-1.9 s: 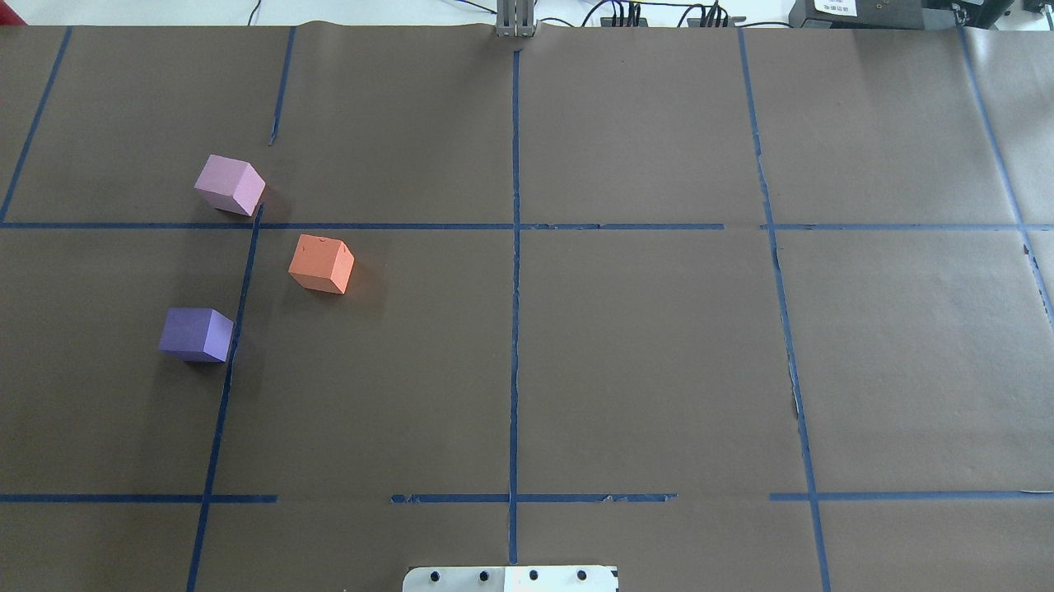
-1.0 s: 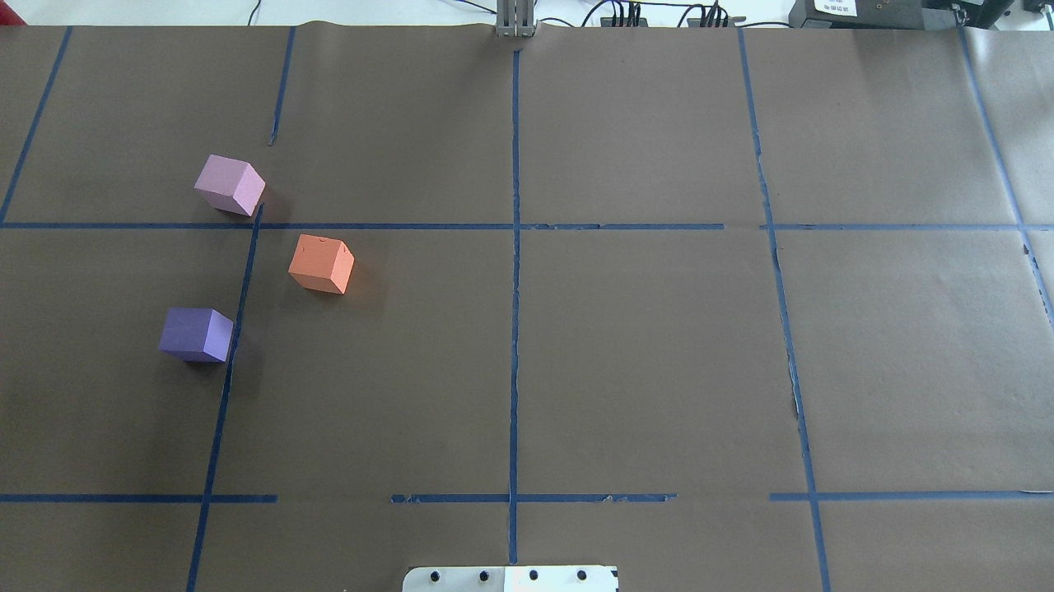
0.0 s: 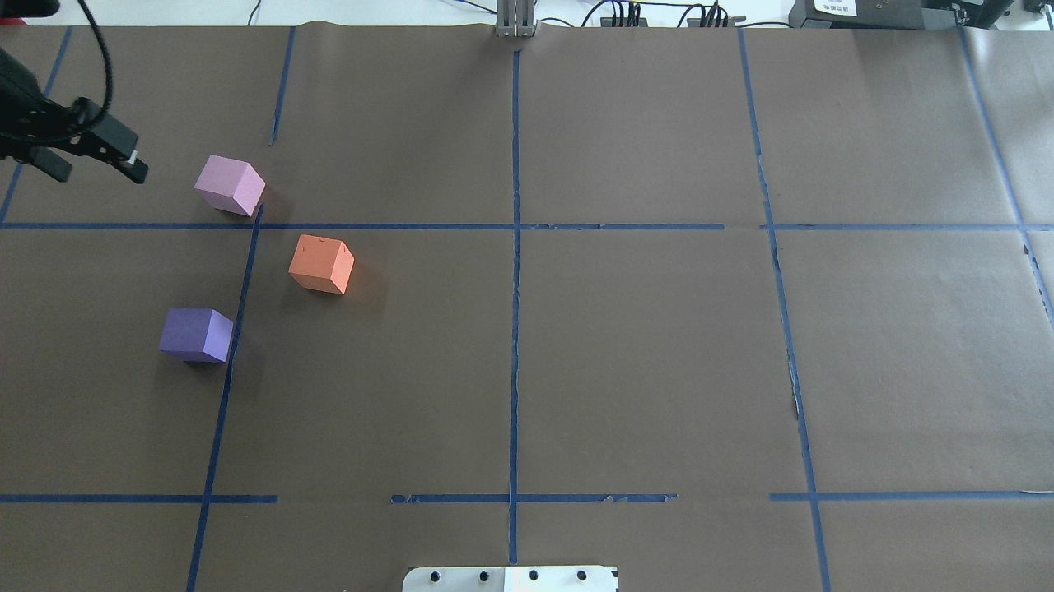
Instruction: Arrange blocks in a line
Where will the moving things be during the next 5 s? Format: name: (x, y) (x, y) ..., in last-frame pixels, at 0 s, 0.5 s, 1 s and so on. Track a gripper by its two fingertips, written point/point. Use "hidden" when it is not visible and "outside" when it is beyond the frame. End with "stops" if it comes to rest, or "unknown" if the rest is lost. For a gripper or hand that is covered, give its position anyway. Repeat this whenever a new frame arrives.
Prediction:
robot's left gripper: (67, 176)/(140, 179) (205, 227)/(272, 232) (246, 240)/(309, 249) (274, 247)/(334, 257) (273, 241)/(332, 252) (275, 240)/(334, 250) (284, 245)/(342, 252) (299, 264)/(357, 271) (296, 264)/(354, 271) (294, 258)/(351, 265) (303, 260)/(349, 265)

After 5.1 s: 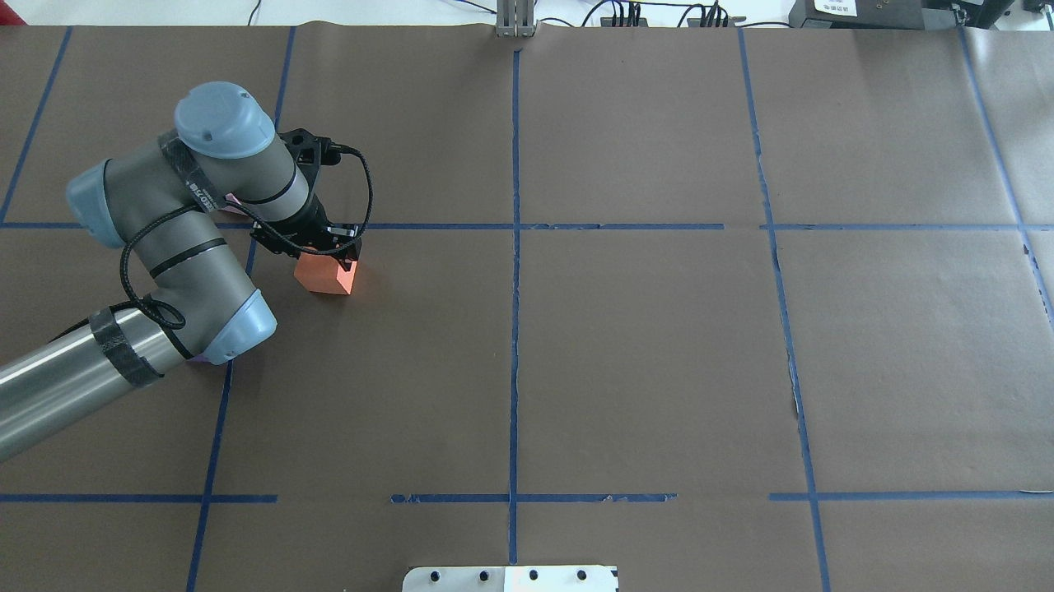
orange block: (326, 266) (290, 232) (216, 192) (147, 210) (153, 240) (178, 252) (194, 257) (199, 257) (201, 257) (201, 257) (211, 260)
robot's left gripper: (306, 260)/(345, 264) (270, 221)/(307, 225) (174, 173)/(219, 180) (118, 210)/(162, 216) (138, 232)/(177, 235) (169, 248)/(206, 250) (180, 252)/(215, 254) (185, 251)/(219, 252) (186, 250)/(219, 252) (180, 248)/(224, 251) (171, 243)/(228, 246)

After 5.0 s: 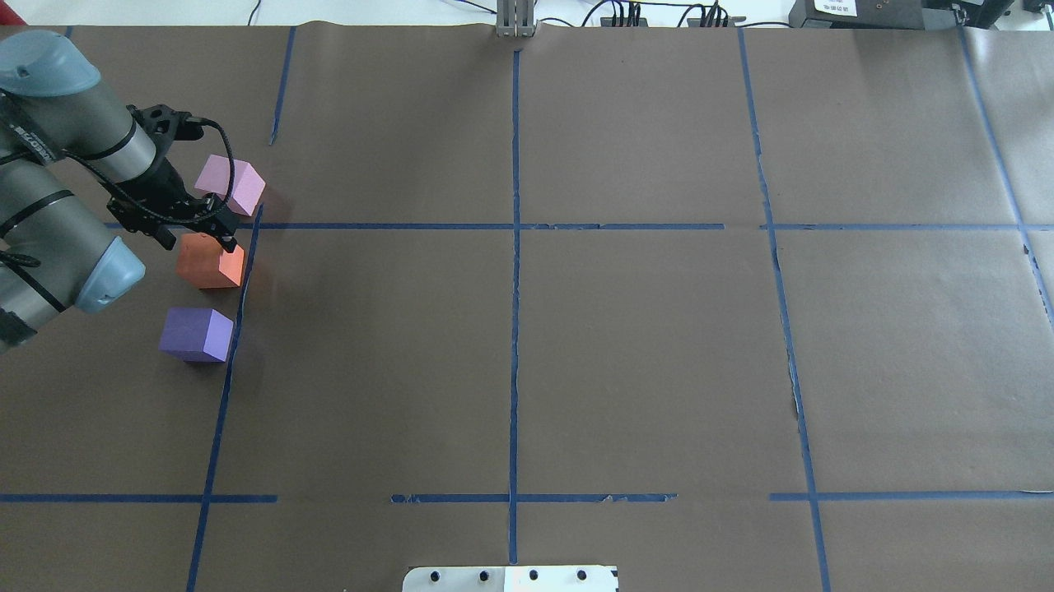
robot's left gripper: (171, 243)/(228, 247) (135, 192)/(195, 194) outside/(46, 136) outside outside outside outside outside stops

